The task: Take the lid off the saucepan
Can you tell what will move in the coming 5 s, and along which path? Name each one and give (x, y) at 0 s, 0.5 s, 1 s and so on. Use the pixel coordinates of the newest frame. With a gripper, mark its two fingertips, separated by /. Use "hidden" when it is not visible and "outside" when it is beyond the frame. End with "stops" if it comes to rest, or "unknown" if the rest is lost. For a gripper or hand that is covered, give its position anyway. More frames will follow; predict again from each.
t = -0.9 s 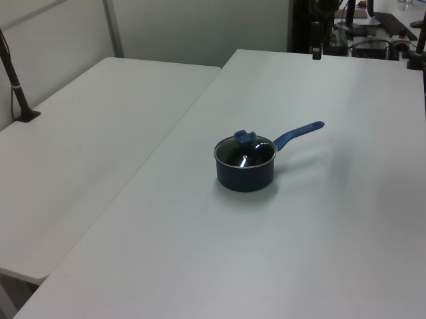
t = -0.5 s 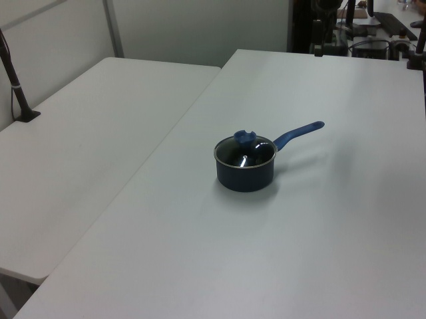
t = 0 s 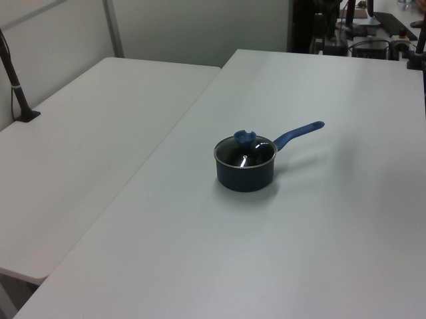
glass lid with blue knob: (245, 150) (245, 150) (245, 150) (245, 150) (245, 150) (245, 150) (244, 152) (243, 148) (244, 129) (260, 114) (273, 116)
gripper: (330, 38)/(320, 50) (329, 39)/(319, 52) (310, 56)/(303, 69) (265, 98)/(253, 112) (250, 129)/(238, 145) (247, 127)/(234, 142) (244, 135)/(235, 148) (242, 132)/(234, 143) (242, 116)/(234, 127) (258, 97)/(249, 107) (274, 104)/(266, 113)

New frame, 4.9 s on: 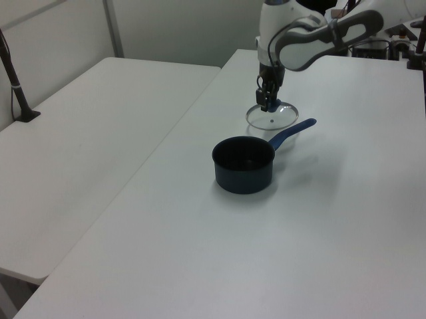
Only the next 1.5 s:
gripper: (272, 101)/(264, 110) (277, 108)/(269, 117) (280, 107)/(267, 122) (283, 73)/(268, 86)

